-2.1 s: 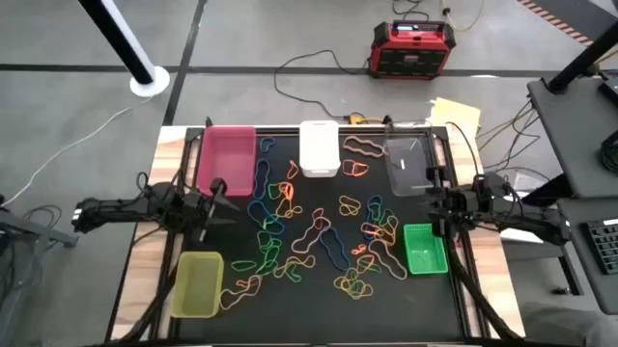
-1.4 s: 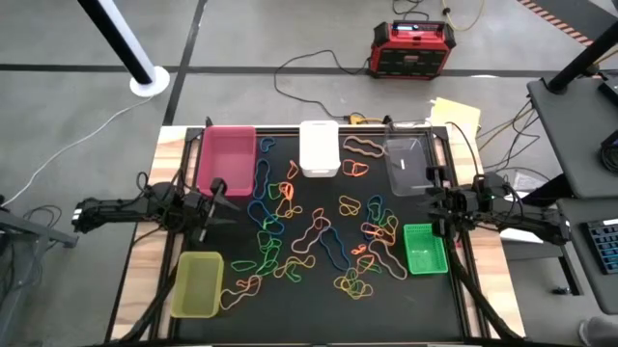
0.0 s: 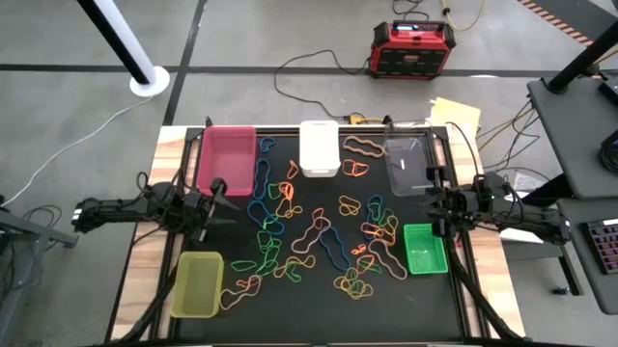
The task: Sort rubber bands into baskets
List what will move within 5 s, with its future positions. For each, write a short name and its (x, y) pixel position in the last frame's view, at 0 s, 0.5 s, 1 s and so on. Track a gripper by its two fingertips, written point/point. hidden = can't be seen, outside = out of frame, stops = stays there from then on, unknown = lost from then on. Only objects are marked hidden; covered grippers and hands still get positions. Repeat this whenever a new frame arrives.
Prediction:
left gripper: (240, 209)/(237, 223) (240, 209)/(237, 223) (240, 209)/(237, 223) (240, 209)/(237, 223) (232, 208)/(228, 222) (224, 204)/(218, 217) (259, 202)/(253, 212) (280, 224)/(271, 236) (276, 224)/(267, 237) stops
right gripper: (416, 203)/(418, 216) (416, 203)/(418, 216) (414, 204)/(417, 216) (404, 204)/(408, 216) (396, 198)/(400, 209) (395, 191)/(397, 200) (379, 195)/(383, 204) (381, 201)/(385, 209) (374, 201)/(379, 210) stops

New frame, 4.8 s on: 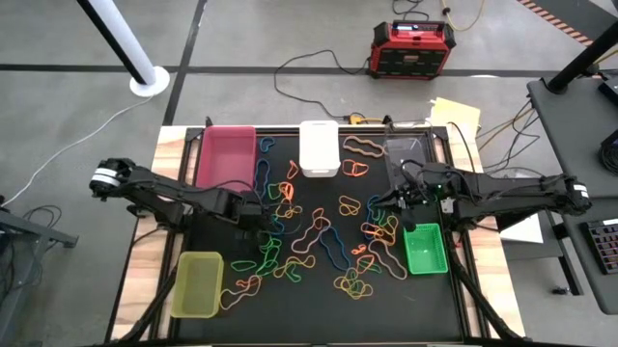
large blue rubber band: (265, 218) (265, 218) (265, 218) (265, 218) (267, 219) (270, 220) (272, 222) (254, 238) (235, 254) (219, 267) (207, 275)
left gripper: (273, 222)/(266, 236) (272, 220)/(265, 235) (271, 219)/(264, 233) (269, 218)/(263, 231) (269, 219)/(264, 229) (268, 221)/(265, 227) (267, 223)/(266, 226) (249, 237)/(246, 240) (230, 252)/(227, 254) (216, 264)/(212, 267) (209, 272)/(204, 275)

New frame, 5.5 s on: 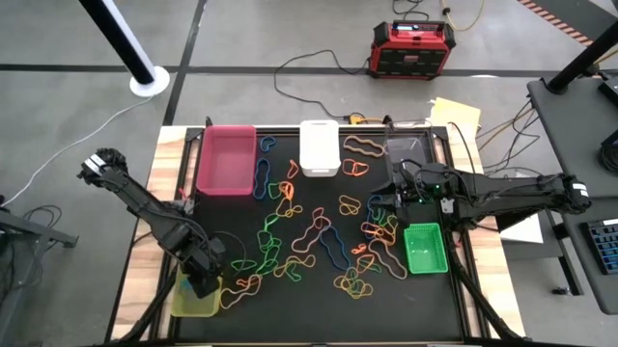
left gripper: (203, 280)/(196, 284) (227, 269)/(216, 277) (263, 253)/(254, 265) (281, 250)/(273, 262) (285, 236)/(278, 250) (284, 236)/(277, 250) (282, 233)/(275, 247) (277, 235)/(269, 249) (271, 221)/(265, 234) (267, 211)/(261, 223) (266, 209)/(260, 222)
right gripper: (369, 192)/(370, 205) (369, 192)/(370, 205) (358, 206)/(362, 219) (363, 224)/(370, 235) (367, 225)/(374, 236) (368, 227)/(373, 235) (367, 227)/(372, 236) (345, 225)/(351, 234) (344, 209)/(349, 220) (344, 200)/(349, 211) (346, 203)/(350, 211)

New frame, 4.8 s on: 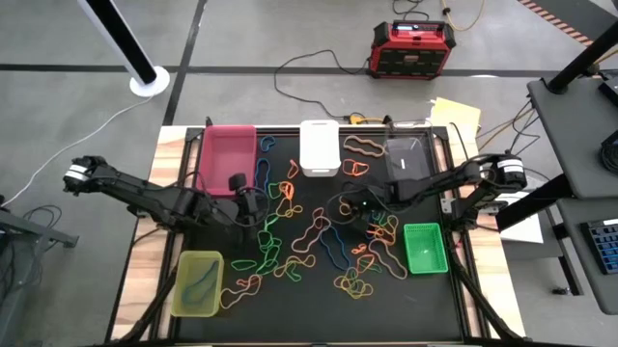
left gripper: (266, 209)/(260, 222) (267, 209)/(261, 222) (267, 208)/(261, 221) (267, 207)/(261, 220) (267, 206)/(262, 219) (268, 206)/(262, 219) (272, 209)/(267, 221) (278, 206)/(274, 219) (280, 194)/(278, 207) (278, 193)/(276, 205) (277, 193)/(276, 202)
right gripper: (345, 201)/(350, 212) (348, 205)/(350, 209) (361, 194)/(363, 198) (375, 182)/(376, 186) (389, 171)/(389, 174) (395, 162)/(395, 171) (389, 166)/(389, 179) (379, 176)/(380, 189) (376, 178)/(377, 191) stops

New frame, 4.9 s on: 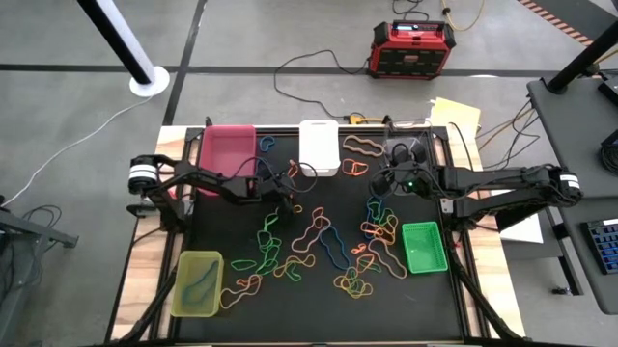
left gripper: (277, 194)/(276, 202) (278, 190)/(276, 200) (282, 186)/(280, 197) (288, 185)/(287, 196) (288, 188)/(287, 197) (288, 192)/(287, 198) (284, 190)/(283, 198) (287, 189)/(286, 199) (287, 192)/(286, 198) stops

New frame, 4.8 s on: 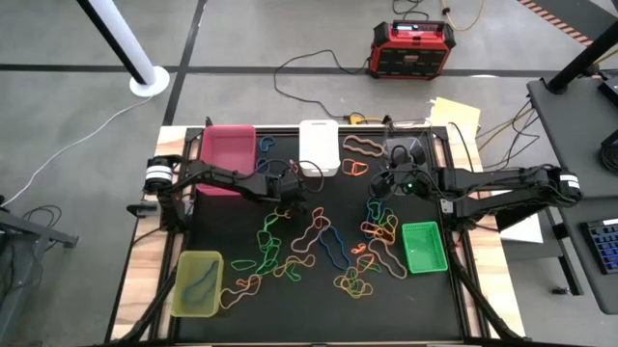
left gripper: (288, 194)/(287, 197) (294, 194)/(293, 197) (269, 184)/(269, 187) (245, 174)/(246, 177) (235, 173)/(235, 178) (246, 185)/(243, 193) (256, 198)/(252, 209) (262, 205)/(257, 218) stops
right gripper: (375, 181)/(376, 194) (375, 181)/(376, 194) (375, 181)/(376, 194) (375, 181)/(376, 194) (367, 186)/(368, 199) (347, 200)/(350, 211) (328, 213)/(332, 224) (315, 222)/(320, 232) (313, 227)/(317, 234) (311, 230)/(314, 235) (311, 228)/(313, 231)

